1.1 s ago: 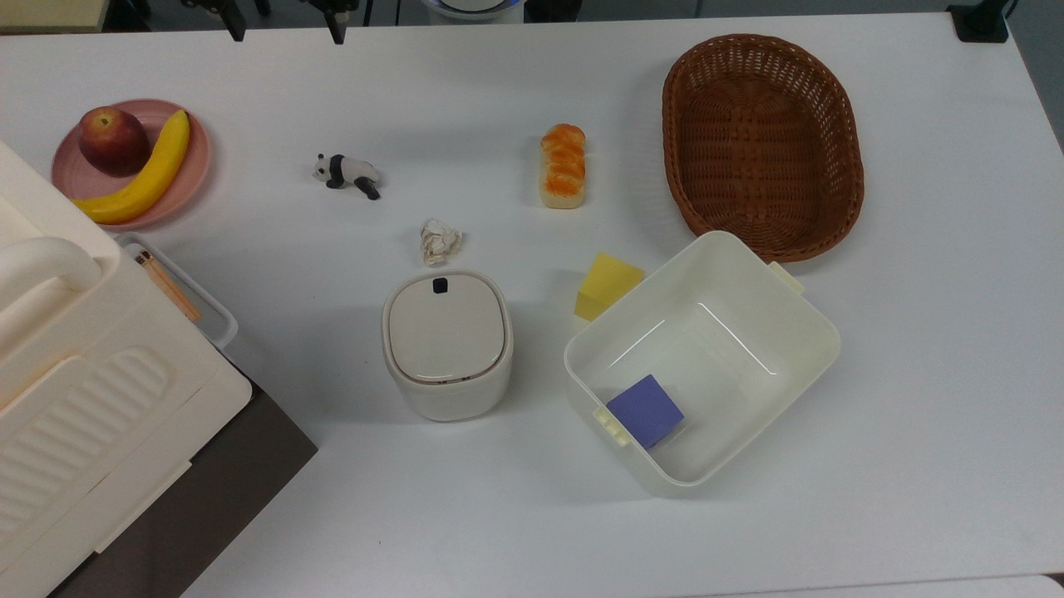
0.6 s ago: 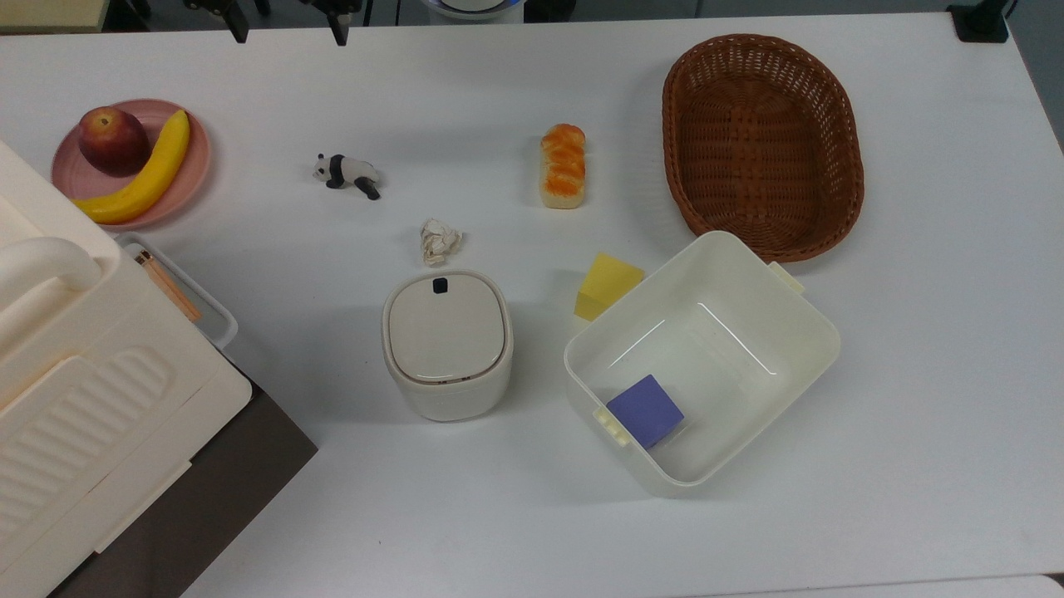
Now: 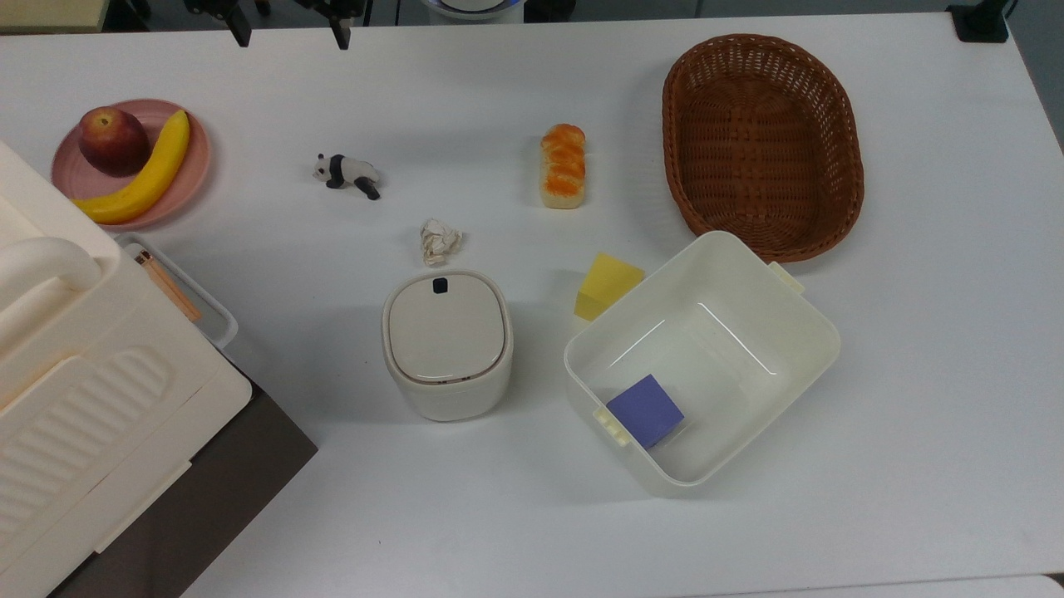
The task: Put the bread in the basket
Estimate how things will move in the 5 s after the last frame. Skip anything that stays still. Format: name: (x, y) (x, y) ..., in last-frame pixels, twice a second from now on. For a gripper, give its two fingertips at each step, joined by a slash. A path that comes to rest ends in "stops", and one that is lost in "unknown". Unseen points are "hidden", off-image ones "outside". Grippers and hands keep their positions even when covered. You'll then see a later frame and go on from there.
golden bread roll: (564, 166) (564, 166) (564, 166) (564, 166) (552, 164) (536, 160) (642, 144) (707, 168) (806, 190) stops
gripper: (253, 40)/(343, 44) (328, 70)/(414, 73) (459, 127)/(536, 132) (519, 168)/(587, 175) (545, 187)/(593, 194) (519, 178)/(540, 181) (636, 155)/(646, 156) (684, 153)/(732, 161) (614, 155)/(687, 170) (399, 143)/(482, 152) unknown

